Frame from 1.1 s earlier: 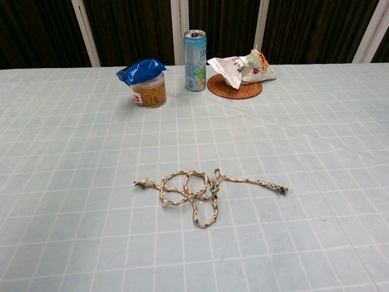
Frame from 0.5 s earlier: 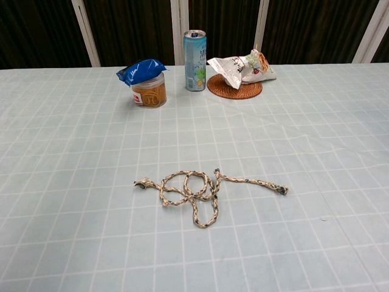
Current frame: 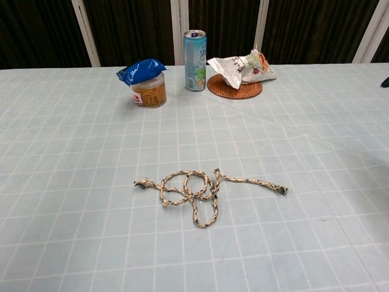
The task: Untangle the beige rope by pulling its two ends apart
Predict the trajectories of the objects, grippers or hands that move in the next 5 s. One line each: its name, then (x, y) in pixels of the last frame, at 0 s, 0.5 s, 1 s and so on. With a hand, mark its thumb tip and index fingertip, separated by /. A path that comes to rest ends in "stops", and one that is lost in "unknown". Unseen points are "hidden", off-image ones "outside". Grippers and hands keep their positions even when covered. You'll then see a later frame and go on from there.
beige braided rope: (202, 192) (202, 192) (202, 192) (202, 192) (203, 192) (203, 191) (205, 190) (205, 191) (210, 191) (215, 190) (219, 190)
left robot hand: outside outside outside outside outside outside outside (0, 137)/(23, 108) (85, 159)/(99, 137) (129, 177)/(135, 163) (148, 187)/(151, 177)
right robot hand: (388, 131)/(388, 117) (322, 150)/(311, 138) (286, 174)/(279, 164) (277, 186)/(272, 177) (275, 189)/(273, 184) (275, 189)/(277, 185) (283, 180)/(285, 176) (282, 182)/(284, 178) (293, 178)/(295, 175) (301, 176)/(304, 172) (307, 172)/(309, 168)

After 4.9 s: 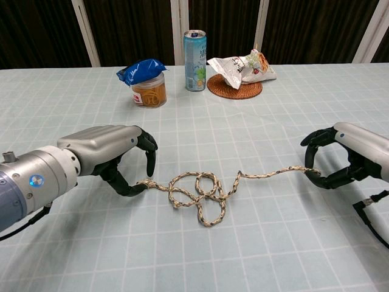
beige braided rope: (219, 190) (222, 189) (226, 188) (228, 180) (230, 164) (194, 148) (196, 160) (195, 153) (194, 165) (193, 180) (193, 181)
left robot hand: (146, 186)/(150, 176) (153, 190)/(156, 182) (154, 186)/(156, 181) (141, 171)/(141, 167) (111, 141)/(111, 137) (24, 106)/(22, 103) outside outside outside outside outside
right robot hand: (306, 172)/(309, 169) (309, 170)/(311, 166) (313, 167)/(316, 164) (326, 159)/(328, 156) (351, 143)/(354, 139) outside outside outside outside outside outside

